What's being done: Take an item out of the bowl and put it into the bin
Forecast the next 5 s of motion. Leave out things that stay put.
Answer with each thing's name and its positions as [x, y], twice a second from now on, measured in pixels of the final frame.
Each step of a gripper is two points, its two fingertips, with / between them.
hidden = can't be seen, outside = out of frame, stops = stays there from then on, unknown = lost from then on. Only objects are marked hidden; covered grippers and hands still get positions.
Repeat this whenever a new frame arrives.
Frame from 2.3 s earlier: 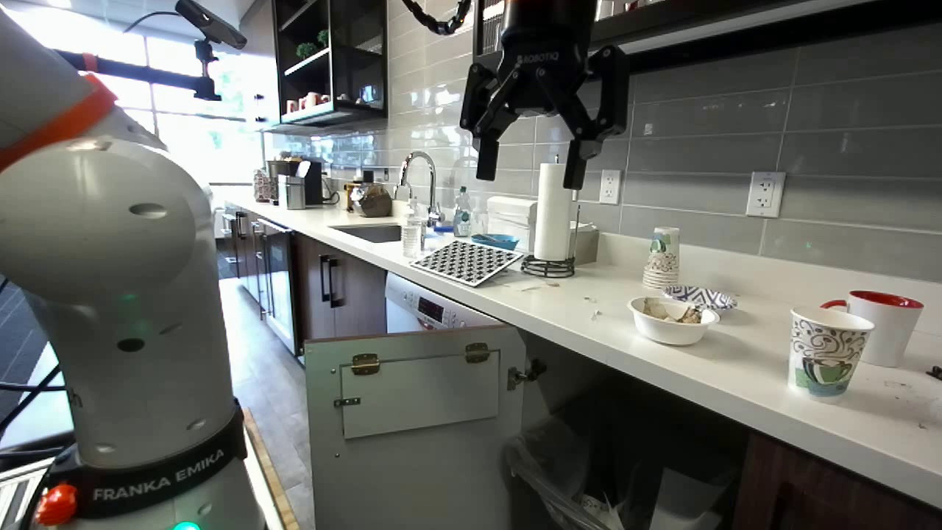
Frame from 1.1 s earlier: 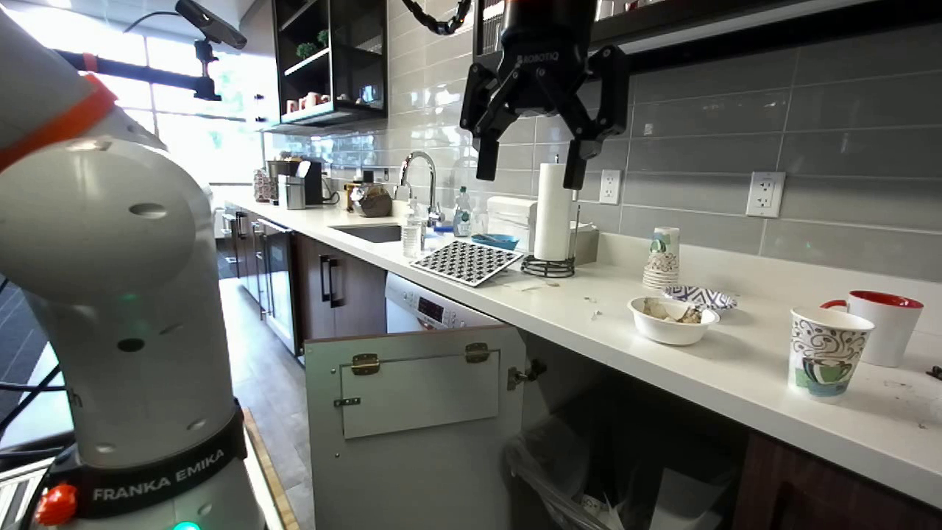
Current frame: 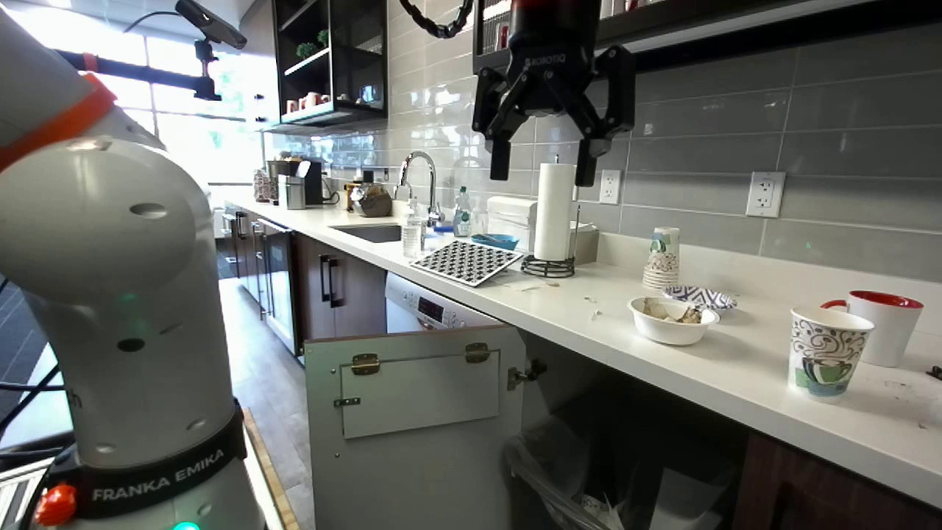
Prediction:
gripper: [584, 188]/[503, 182] [614, 207]/[553, 203] [628, 246]/[575, 242] [653, 251]/[601, 250] [682, 285]/[636, 279] [705, 304]/[660, 296] [716, 320]/[674, 309] [714, 332]/[691, 323] [713, 328]/[707, 325] [715, 319]/[712, 317] [701, 318]/[698, 317]

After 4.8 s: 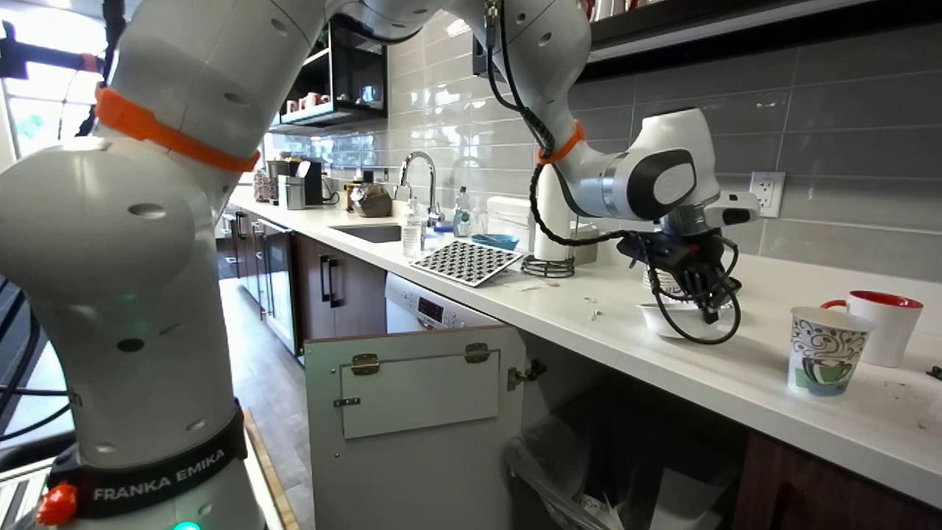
white bowl: [681, 318] [639, 306] [595, 321] [552, 339] [569, 318] [606, 305] [634, 316] [640, 321] stops
crumpled paper wad: hidden hidden hidden [540, 337] [564, 314] [601, 301] [627, 309] stops
gripper: [711, 320]/[708, 319] [673, 309]/[670, 307] [632, 312]/[629, 310] [585, 344]/[581, 342] [598, 319]/[594, 317] [647, 308]/[644, 306] [671, 322]/[665, 318] [699, 315]/[668, 295] [692, 303]/[648, 284] [661, 308]/[638, 300] [656, 317]/[634, 310]

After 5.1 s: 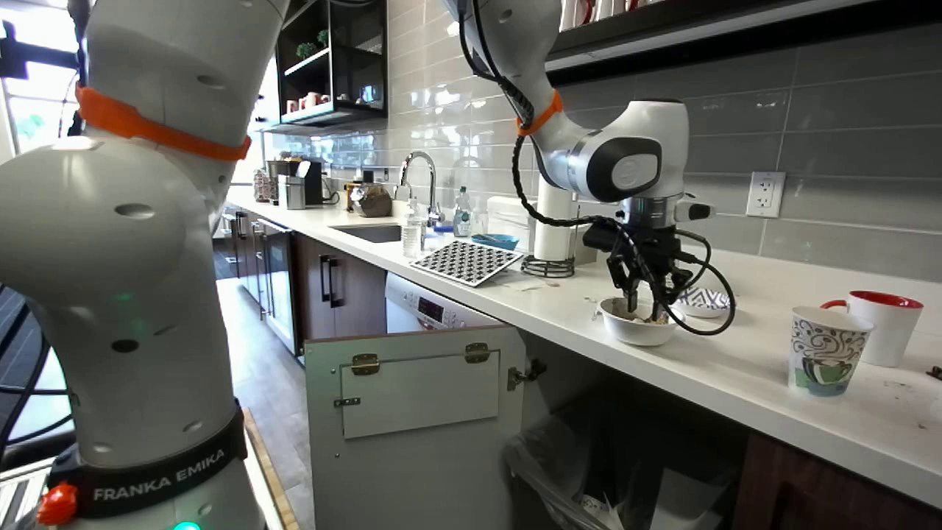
crumpled paper wad: [633, 314] [633, 314] [633, 314] [633, 314] [633, 314] [633, 314] [642, 301] [624, 284] [602, 267] [573, 294] [542, 337]
gripper: [655, 318]/[633, 310] [647, 319]/[639, 317] [650, 323]/[629, 317] [650, 322]/[624, 315] [637, 322]/[626, 319] [632, 321]/[631, 320] [643, 291]/[642, 290] [645, 260]/[644, 260] [609, 248]/[608, 248] [569, 264]/[568, 264] [536, 315]/[535, 315]

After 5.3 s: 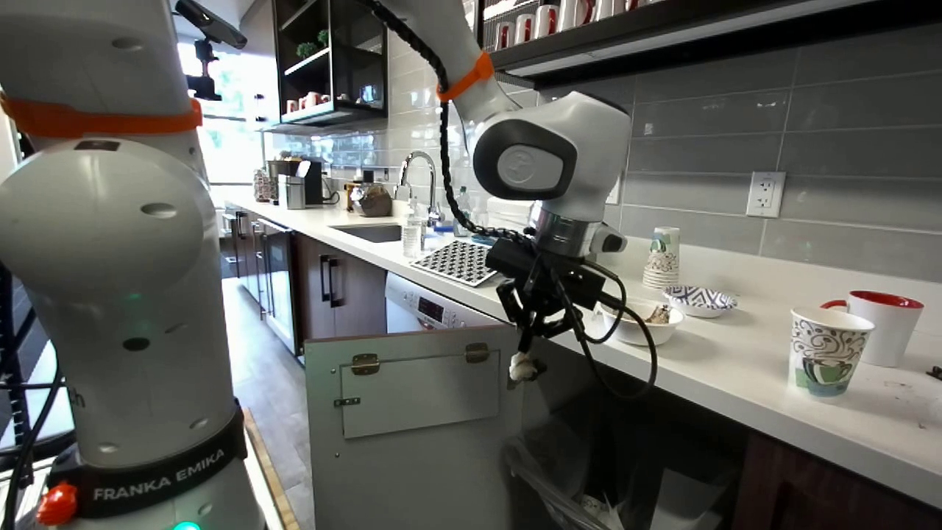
crumpled paper wad: [521, 367] [515, 374] [506, 385] [487, 414] [505, 427] hidden hidden hidden hidden hidden hidden
gripper: [524, 350]/[523, 350] [522, 363]/[521, 362] [507, 369]/[506, 368] [490, 399]/[489, 399] [507, 413]/[506, 413] [534, 414]/[534, 413] [556, 424]/[556, 423] [577, 438]/[568, 428] [561, 459]/[536, 430] [541, 471]/[511, 435] [522, 455]/[483, 423]

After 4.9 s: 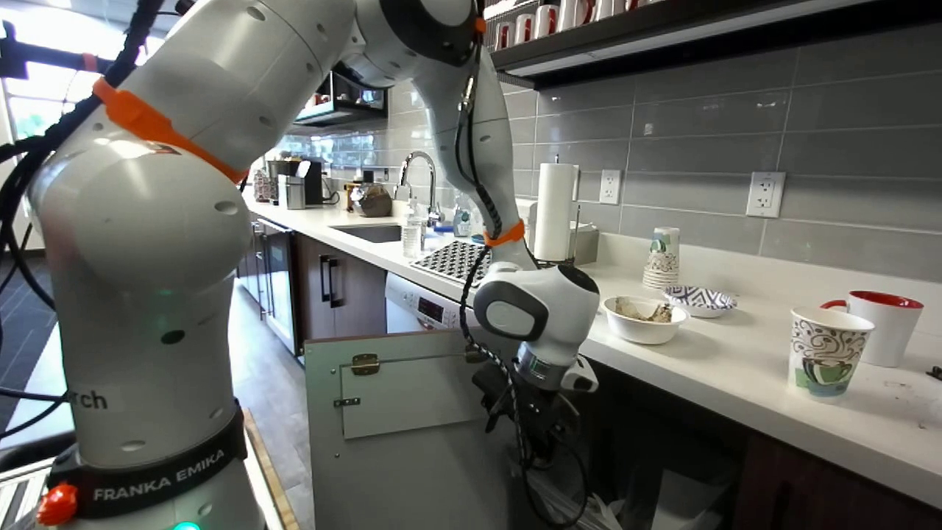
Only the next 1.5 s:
gripper: [527, 463]/[490, 430] [518, 415]/[475, 387] [533, 345]/[489, 327] [555, 313]/[510, 302]

